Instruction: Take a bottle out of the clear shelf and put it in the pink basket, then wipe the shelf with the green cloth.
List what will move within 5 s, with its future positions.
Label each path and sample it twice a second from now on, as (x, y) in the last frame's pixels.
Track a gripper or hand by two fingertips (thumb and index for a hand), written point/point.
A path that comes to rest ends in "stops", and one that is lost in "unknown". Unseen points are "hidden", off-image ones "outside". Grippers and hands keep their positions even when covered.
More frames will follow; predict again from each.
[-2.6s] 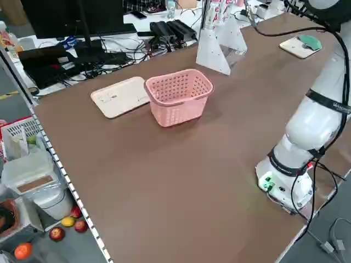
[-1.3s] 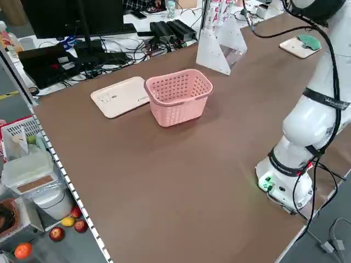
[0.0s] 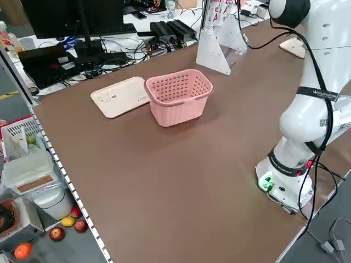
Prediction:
white bottle with pink cap: (213, 11) (213, 11) (213, 11) (213, 11) (213, 11) (213, 11) (213, 11) (213, 11) (213, 11) (206, 13) (194, 16)
robot's right gripper: outside (322, 9)/(324, 5) (319, 25)/(321, 20) (316, 32)/(317, 27) (317, 36)/(317, 31) (315, 41)/(315, 35) (315, 40)/(315, 34) (314, 40)/(314, 34) (313, 40)/(313, 34) stops

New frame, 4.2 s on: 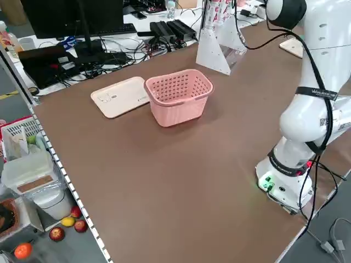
white bottle with pink cap: (213, 11) (201, 14) (190, 18) (179, 22) (173, 31) (173, 54) (173, 76) (171, 91) (169, 98) stops
green cloth: (309, 42) (309, 42) (309, 42) (309, 42) (308, 43) (302, 43) (298, 43) hidden hidden hidden hidden
robot's left gripper: outside outside outside outside (170, 7)/(162, 9) (171, 35)/(164, 38) (172, 54)/(166, 57) (170, 71)/(164, 75) (169, 78)/(163, 82) (168, 77)/(162, 81) (170, 68)/(158, 76)
robot's right gripper: (312, 40)/(312, 34) (312, 40)/(311, 34) (312, 41)/(311, 35) (310, 42)/(310, 38) (309, 41)/(309, 41) (303, 41)/(303, 41) (298, 32)/(297, 32) (295, 19)/(295, 19) (290, 10)/(290, 10) (287, 1)/(287, 0) outside

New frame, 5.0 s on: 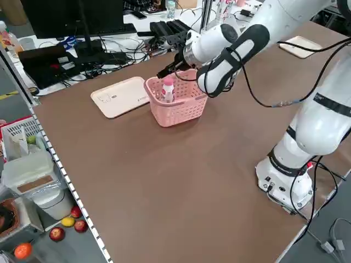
green cloth: hidden hidden hidden hidden (247, 25) (243, 26) (239, 25) (237, 24) (235, 22) (234, 25) (233, 28)
robot's left gripper: (170, 68)/(158, 76) (167, 52)/(154, 59) (175, 30)/(160, 36) (200, 17)/(184, 20) (209, 9)/(194, 10) (210, 4)/(195, 9) (209, 4)/(194, 7) (214, 2)/(199, 4) (213, 0)/(198, 3) stops
robot's right gripper: outside (271, 1)/(271, 1) (268, 0)/(268, 0) (258, 7)/(258, 7) (248, 20)/(248, 20) (243, 16)/(243, 16) (240, 18)/(240, 18) (238, 15)/(238, 14) (237, 14)/(237, 14) (235, 20)/(235, 20) (234, 26)/(234, 26)

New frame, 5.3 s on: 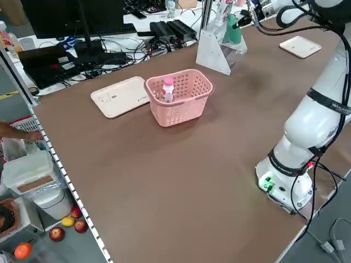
human hand: (40, 133)/(44, 138) (31, 140)/(35, 144) (31, 144)/(35, 149) (26, 151)/(29, 157) outside outside outside outside outside outside outside

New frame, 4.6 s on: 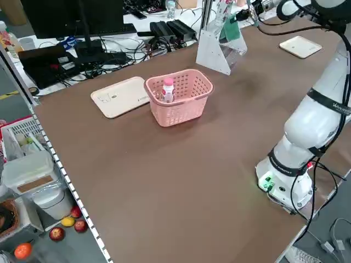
green cloth: (230, 29) (239, 35) (248, 41) (245, 43) (241, 45) (238, 47) (237, 47) (235, 48) (235, 50) stops
robot's right gripper: (231, 22)/(231, 22) (239, 25)/(239, 25) (248, 34)/(248, 34) (248, 29)/(248, 29) (245, 40)/(245, 40) (238, 39)/(238, 39) (236, 39)/(236, 39) (235, 43)/(235, 43) (236, 46)/(236, 46) (237, 51)/(237, 51) (237, 52)/(237, 52)

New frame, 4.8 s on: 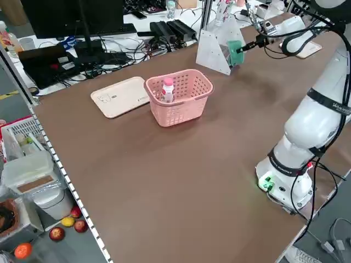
green cloth: (235, 53) (235, 52) (235, 51) (235, 50) (236, 49) (237, 48) (236, 49) (237, 49) (244, 43) (251, 37) (256, 33)
robot's right gripper: (237, 52)/(237, 52) (236, 50)/(235, 50) (235, 51)/(235, 51) (235, 45)/(235, 45) (239, 44)/(239, 44) (239, 44)/(239, 44) (237, 45)/(237, 45) (236, 45)/(236, 45) (237, 39)/(237, 39) (246, 27)/(246, 27) (265, 23)/(265, 23)

